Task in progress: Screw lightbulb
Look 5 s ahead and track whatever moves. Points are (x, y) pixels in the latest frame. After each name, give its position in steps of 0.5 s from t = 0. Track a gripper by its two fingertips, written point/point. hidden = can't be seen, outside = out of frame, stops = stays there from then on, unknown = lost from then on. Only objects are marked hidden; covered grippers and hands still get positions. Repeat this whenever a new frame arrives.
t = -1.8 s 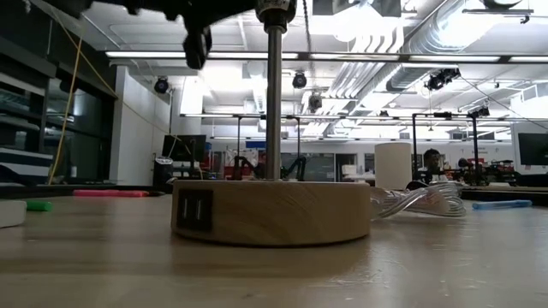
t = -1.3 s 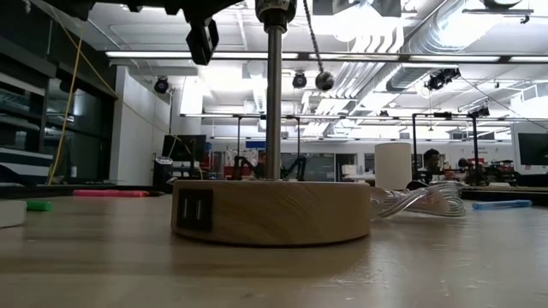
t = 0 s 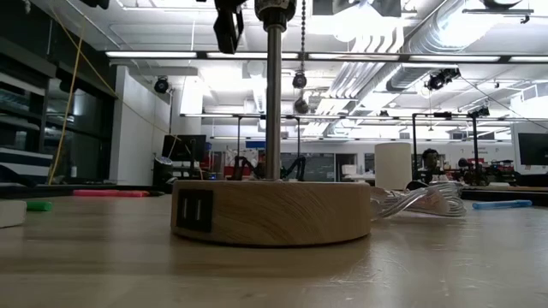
table lamp with wooden base: (272, 174) (269, 175) (267, 175) (267, 176) (264, 177) stops
bundled silver power cord: (414, 200) (411, 200) (408, 200) (406, 200) (399, 200) (391, 199) stops
robot's left gripper: outside outside (266, 8)/(266, 8) outside outside outside outside outside outside outside outside

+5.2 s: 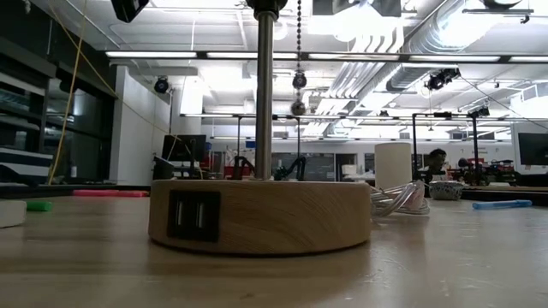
table lamp with wooden base: (262, 180) (252, 172) (243, 167) (242, 170) (241, 173) stops
white light bulb: hidden hidden hidden hidden (350, 74) (359, 80) (364, 112) (383, 144) (401, 179) (406, 184) (410, 188)
robot's left gripper: outside outside outside outside outside (182, 12)/(182, 12) (193, 71)/(193, 71) (194, 73)/(194, 73) (186, 78)/(186, 78) (183, 107)/(183, 107) (172, 148)/(172, 148)
robot's right gripper: outside outside outside outside (321, 84)/(324, 91) (337, 66)/(348, 88) (349, 111)/(363, 131) (352, 116)/(368, 137) (367, 91)/(375, 126) (388, 116)/(399, 142) (430, 181)/(434, 199)

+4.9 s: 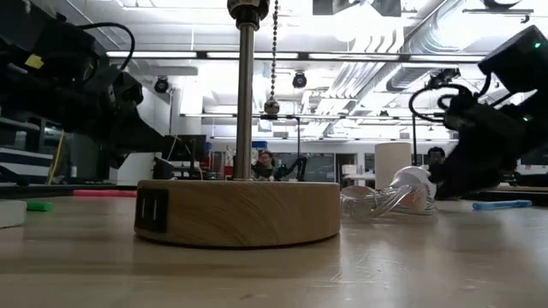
robot's left gripper: (173, 146)/(173, 146) (163, 110)/(163, 110) (144, 50)/(144, 50) (140, 74)/(140, 74) stops
robot's right gripper: (423, 175)/(429, 193) (428, 130)/(426, 162) (439, 40)/(422, 89) (436, 50)/(422, 98) (436, 51)/(422, 98) (436, 51)/(422, 98) (436, 51)/(422, 98) (436, 51)/(422, 98) (436, 51)/(422, 98) (455, 52)/(424, 80) (447, 60)/(421, 84)

